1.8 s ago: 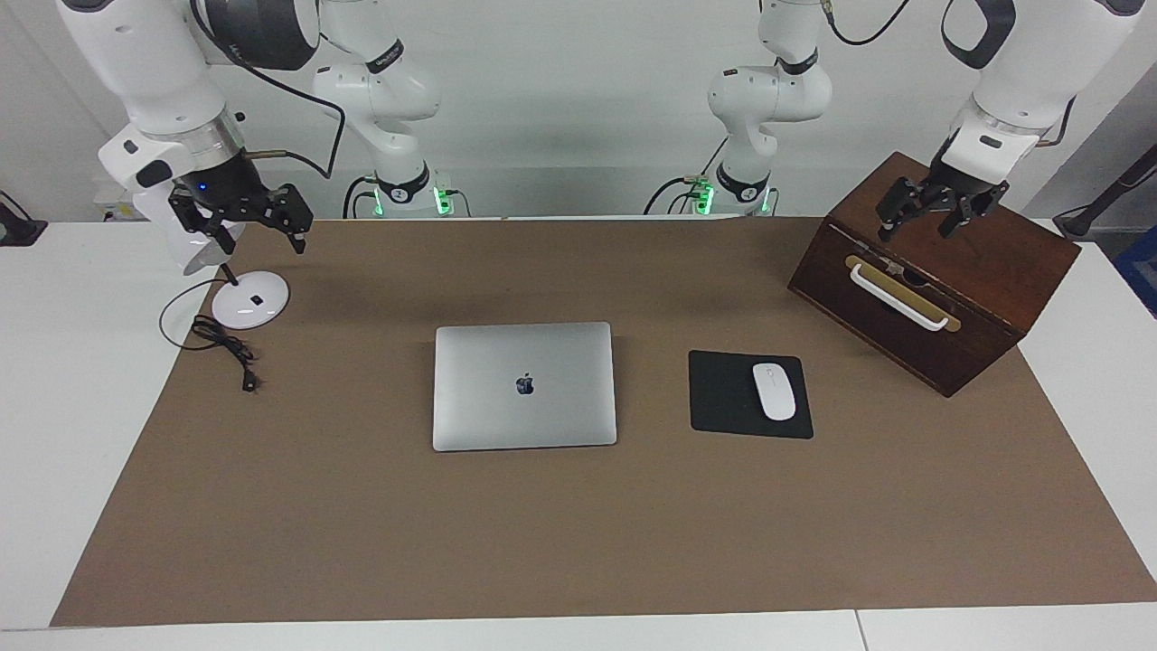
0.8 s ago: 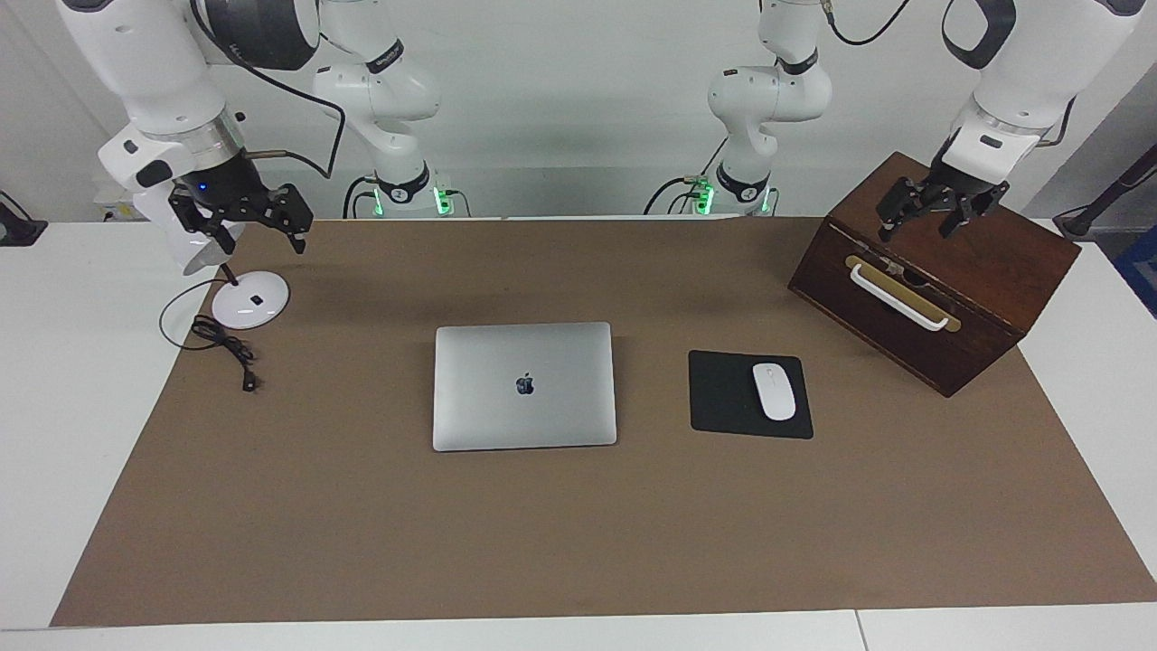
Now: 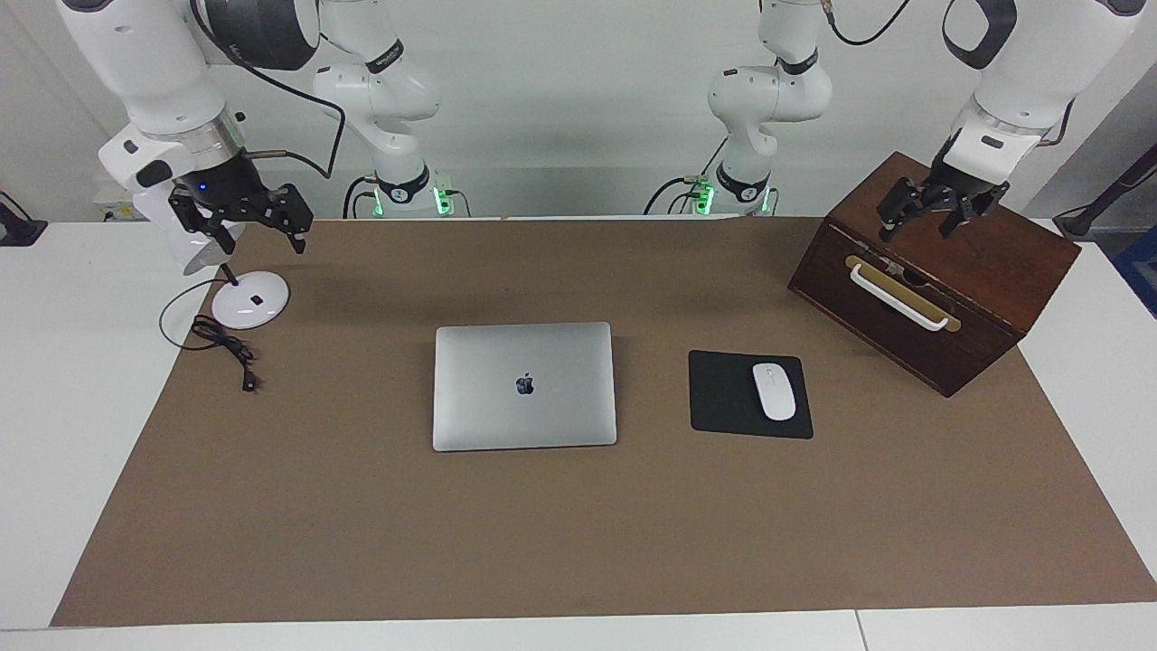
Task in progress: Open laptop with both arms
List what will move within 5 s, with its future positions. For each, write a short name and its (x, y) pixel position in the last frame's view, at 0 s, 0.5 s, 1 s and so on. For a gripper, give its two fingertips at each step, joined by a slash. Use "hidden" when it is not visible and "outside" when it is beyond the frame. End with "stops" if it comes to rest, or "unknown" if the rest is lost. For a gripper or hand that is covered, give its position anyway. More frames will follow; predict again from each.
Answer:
robot's left gripper: (887, 237)/(942, 233) (889, 241)/(942, 233) (891, 249)/(942, 240) (913, 252)/(916, 251) (922, 254)/(922, 254) (930, 268)/(931, 268) (903, 293)/(904, 293) (818, 303)/(819, 303) (760, 300)/(760, 300) (710, 305)/(711, 305) (662, 318)/(662, 318)
robot's right gripper: (233, 249)/(299, 249) (233, 249)/(299, 249) (233, 249)/(299, 249) (233, 249)/(299, 249) (235, 252)/(300, 251) (237, 252)/(302, 252) (233, 271)/(299, 270) (286, 315)/(345, 310) (377, 333)/(426, 333) (473, 328)/(511, 328) (518, 304)/(549, 303)

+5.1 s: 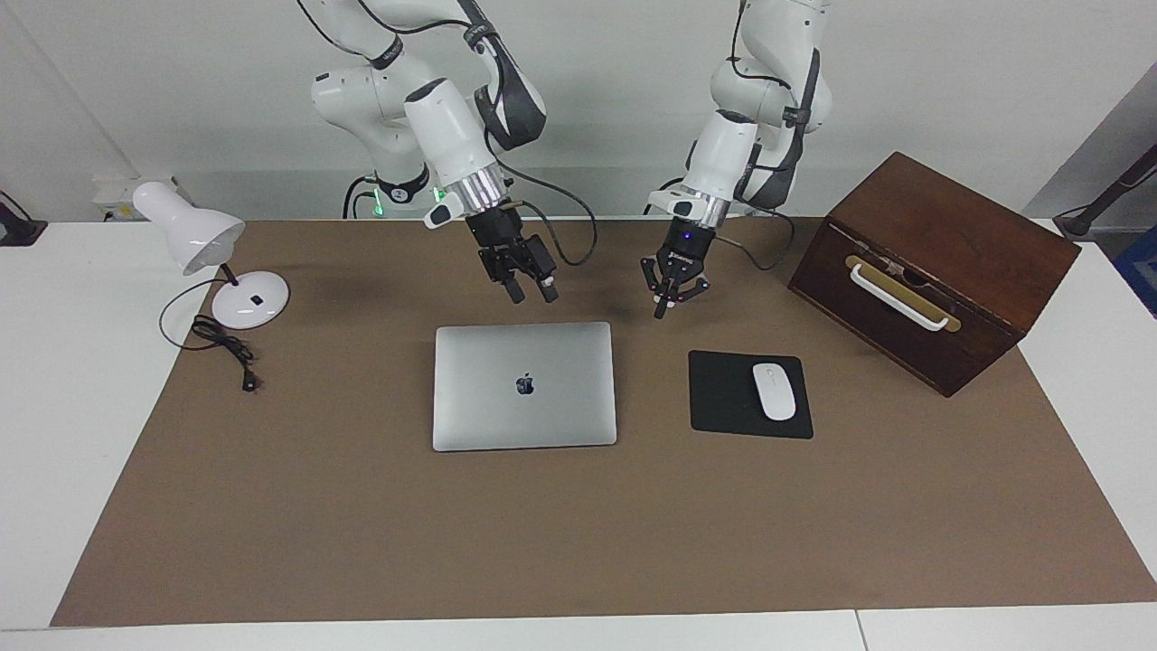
robot's left gripper: (657, 318)/(657, 318) (632, 316)/(632, 317) (610, 326)/(611, 326) (603, 338)/(603, 338) (599, 346)/(599, 346) stops
robot's right gripper: (521, 302)/(551, 300) (525, 294)/(551, 294) (526, 292)/(550, 294) (523, 293)/(546, 297) (521, 297)/(542, 303) (515, 305)/(536, 313) (515, 314)/(535, 323) (509, 324)/(529, 333) (509, 326)/(530, 336) stops

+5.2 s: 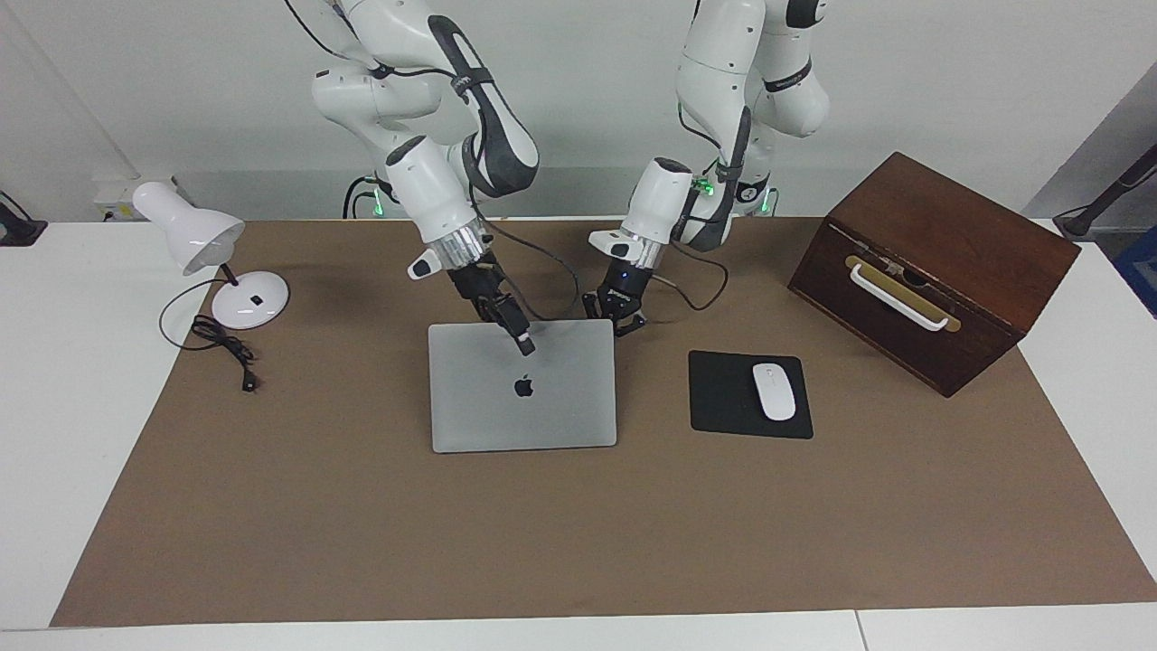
robot's right gripper: (508, 343)/(529, 352) (509, 353)/(528, 364) (524, 349)/(547, 359) (512, 358)/(541, 369) (497, 372)/(528, 385) (492, 377)/(526, 390) (490, 387)/(525, 400) (488, 395)/(524, 407) (488, 400)/(524, 412) (494, 385)/(532, 398) (494, 368)/(534, 381)

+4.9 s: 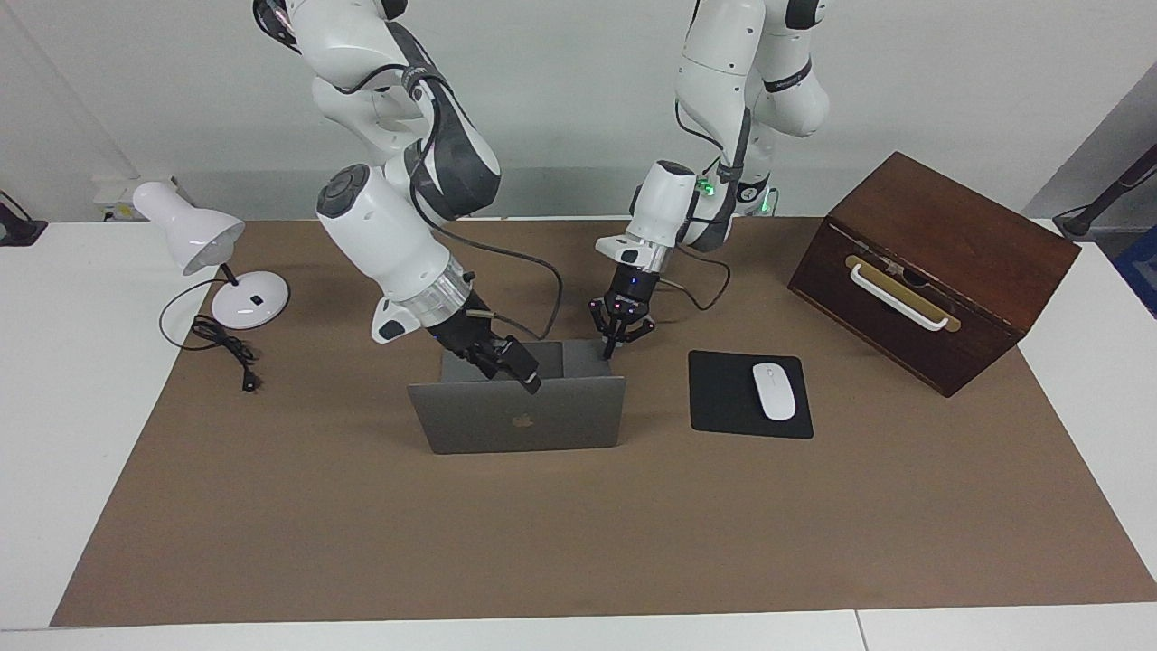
robot's left gripper: (606, 358)/(607, 358) (610, 356)/(611, 356) (623, 338)/(624, 338) (656, 327)/(656, 327) (739, 285)/(740, 285) (840, 244)/(841, 244) (927, 216)/(939, 217) (928, 217)/(990, 220) (920, 249)/(983, 251) (913, 264)/(973, 265) (910, 268)/(967, 264)
robot's right gripper: (495, 374)/(534, 388) (480, 345)/(521, 359) (411, 310)/(458, 319) (329, 282)/(388, 281) (260, 283)/(325, 277) (235, 284)/(302, 281) (246, 286)/(311, 283) (250, 286)/(315, 282) (233, 285)/(297, 283) stops

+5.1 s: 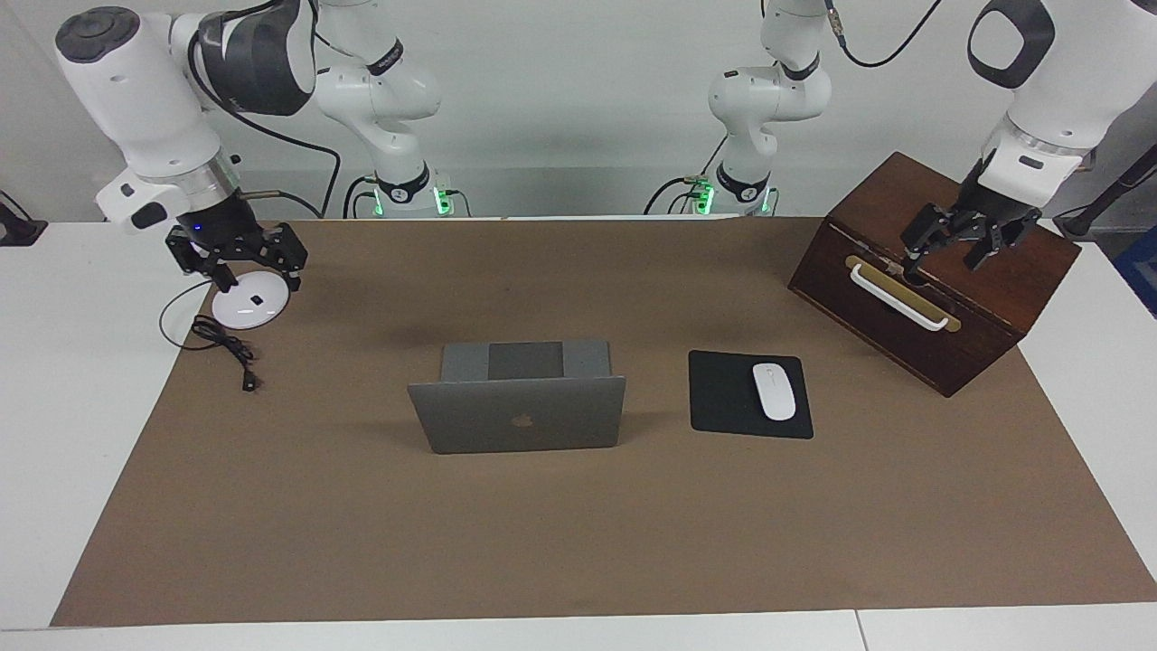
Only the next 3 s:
robot's left gripper: (910, 268)/(967, 264) (911, 262)/(969, 259) (915, 253)/(974, 249) (912, 254)/(970, 250) (900, 248)/(956, 245) stops

